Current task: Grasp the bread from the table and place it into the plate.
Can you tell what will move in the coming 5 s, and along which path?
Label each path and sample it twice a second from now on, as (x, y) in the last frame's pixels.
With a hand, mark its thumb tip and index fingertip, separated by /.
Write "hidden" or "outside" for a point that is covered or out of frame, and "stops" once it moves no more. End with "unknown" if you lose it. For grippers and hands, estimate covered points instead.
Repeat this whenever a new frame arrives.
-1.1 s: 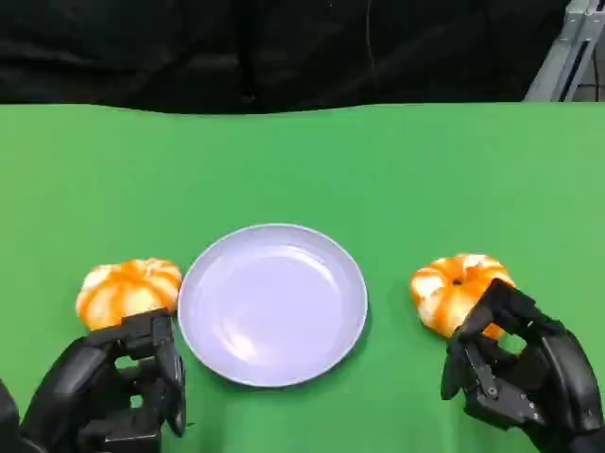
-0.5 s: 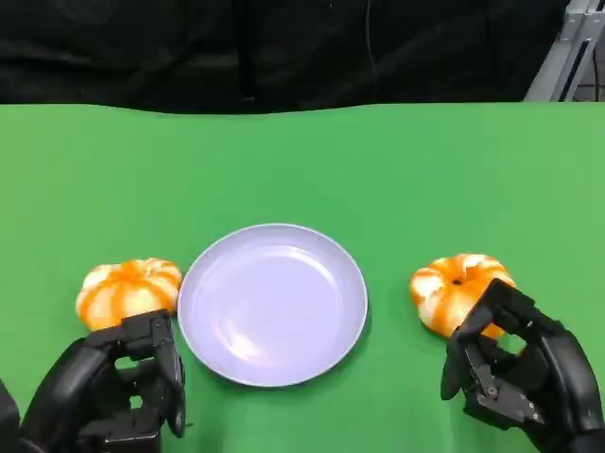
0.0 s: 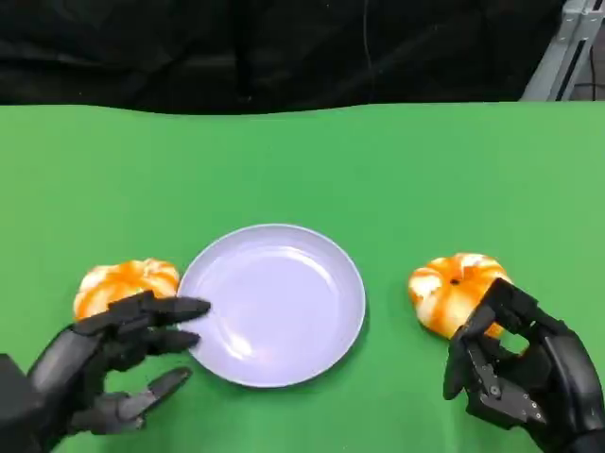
orange striped bread: (129, 300) (129, 300) (129, 300) (129, 300) (130, 300) (123, 289) (118, 259) (180, 246) (240, 276) (274, 292) (299, 331)
left robot hand: (189, 371)/(210, 306) (151, 357)/(156, 241) (118, 342)/(149, 241) (129, 350)/(159, 272) (136, 343)/(159, 274) (133, 324)/(147, 275) (129, 299)/(133, 247) (181, 288)/(195, 234) (236, 315)/(257, 268) (259, 324)/(286, 251) (257, 328)/(275, 228)

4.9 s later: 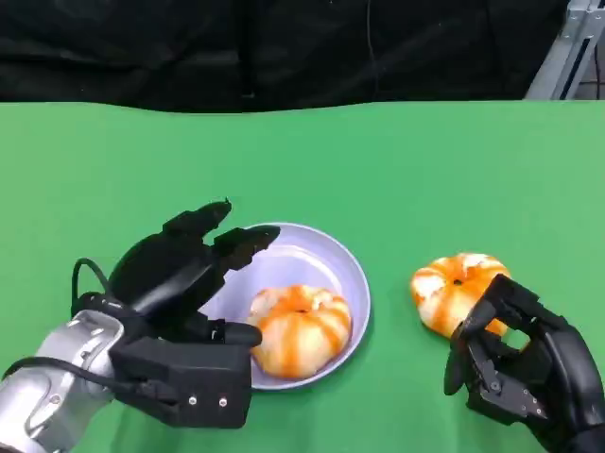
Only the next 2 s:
left robot hand: (261, 336)/(280, 229) (243, 297)/(257, 222) (171, 406)/(159, 359) (157, 422)/(142, 376) (148, 431)/(131, 386)

